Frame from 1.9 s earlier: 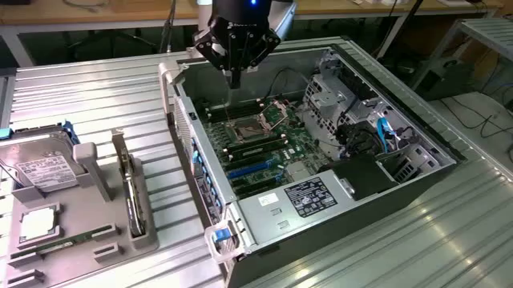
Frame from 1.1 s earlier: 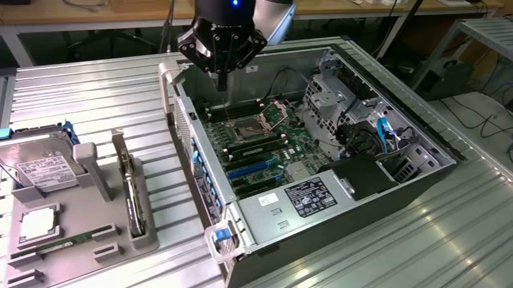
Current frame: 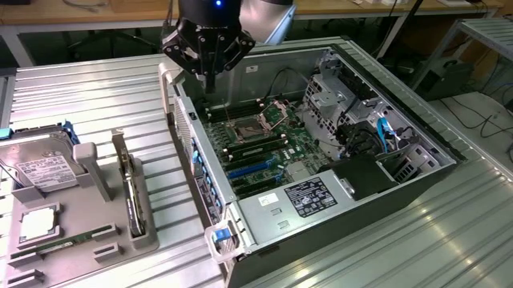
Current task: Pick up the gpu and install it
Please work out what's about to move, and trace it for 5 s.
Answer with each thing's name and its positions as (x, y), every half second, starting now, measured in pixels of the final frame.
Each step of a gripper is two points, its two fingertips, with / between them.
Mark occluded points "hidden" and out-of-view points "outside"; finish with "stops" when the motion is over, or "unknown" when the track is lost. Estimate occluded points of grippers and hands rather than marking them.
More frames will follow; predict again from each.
gripper: (210, 89)/(210, 90) (206, 90)/(206, 90) (203, 91)/(202, 91) (199, 92)/(199, 92) (193, 93)/(193, 93) (187, 95)/(186, 95) (182, 96)/(182, 96) (174, 98)/(174, 98) (161, 103)/(161, 103) (149, 110)/(149, 110) (142, 116)/(141, 116)

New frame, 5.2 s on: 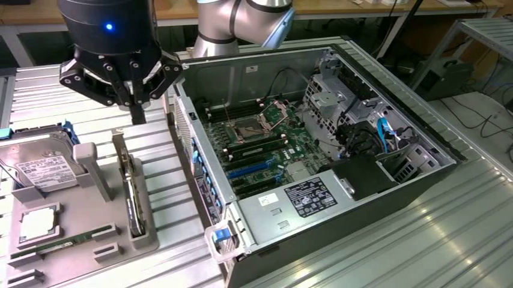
gripper: (140, 119)/(140, 119) (137, 123)/(137, 123) (133, 125)/(133, 125) (124, 127)/(123, 127) (115, 131)/(115, 131) (106, 136)/(105, 136) (105, 137)/(105, 137) (105, 137)/(105, 137) (105, 136)/(104, 137) (116, 134)/(93, 139) (125, 130)/(82, 140)

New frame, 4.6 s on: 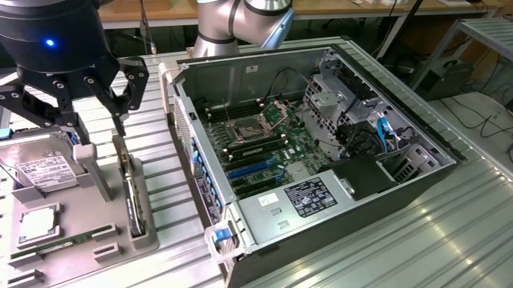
gripper: (118, 133)/(91, 139) (125, 130)/(82, 140) (125, 130)/(82, 140) (126, 133)/(83, 144) (127, 136)/(84, 147) (127, 139)/(84, 150) (127, 141)/(84, 151) (128, 144)/(86, 155) (128, 146)/(86, 157) (129, 148)/(87, 159) (130, 150)/(89, 162)

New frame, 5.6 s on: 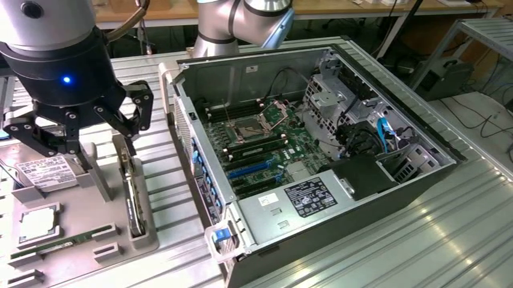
gripper: (131, 153)/(90, 166) (132, 156)/(92, 169) (132, 160)/(93, 173) (133, 164)/(95, 177) (134, 169)/(97, 181) (136, 173)/(99, 185) (137, 177)/(101, 189) (138, 180)/(103, 193) (139, 182)/(104, 195) (141, 182)/(107, 194) (141, 183)/(108, 193)

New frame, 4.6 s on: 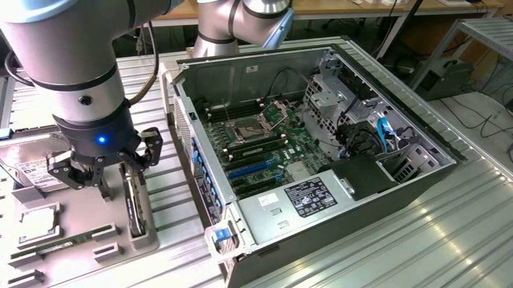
gripper: (141, 182)/(108, 193) (141, 183)/(108, 194) (143, 188)/(110, 198) (144, 192)/(112, 202) (145, 195)/(114, 204) (146, 197)/(115, 206) (146, 197)/(115, 207) (146, 198)/(116, 207) (142, 199)/(120, 206) stops

